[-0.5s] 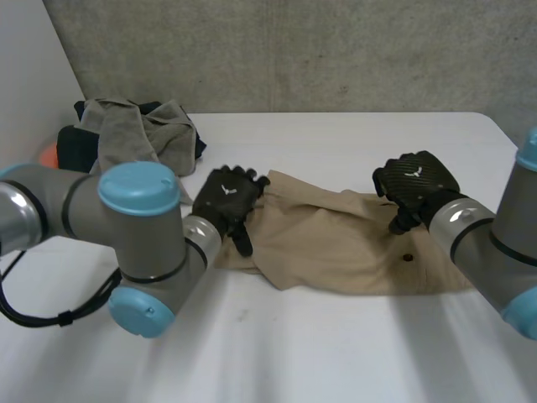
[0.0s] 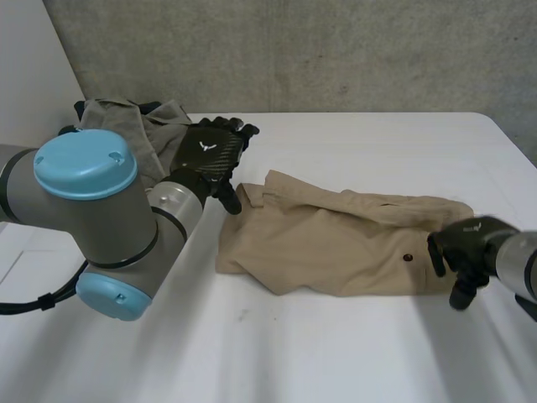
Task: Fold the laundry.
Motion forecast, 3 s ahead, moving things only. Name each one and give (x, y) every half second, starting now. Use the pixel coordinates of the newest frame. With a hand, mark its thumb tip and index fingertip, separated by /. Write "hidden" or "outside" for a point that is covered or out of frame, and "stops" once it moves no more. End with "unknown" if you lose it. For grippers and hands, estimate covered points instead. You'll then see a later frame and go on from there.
tan shorts: (340, 239) (339, 238) (338, 236) (337, 233) (329, 228) (294, 221) (283, 234)
left robot hand: (236, 210)/(256, 131) (236, 212)/(257, 134) (236, 214)/(257, 137) (236, 214)/(257, 137) (223, 203)/(241, 123) (184, 155)/(193, 66) (204, 118)/(218, 18)
right robot hand: (457, 305)/(441, 273) (456, 290)/(436, 246) (454, 276)/(431, 218) (461, 252)/(443, 205) (429, 231)/(414, 205) (272, 231)/(246, 199) (337, 200)/(312, 117)

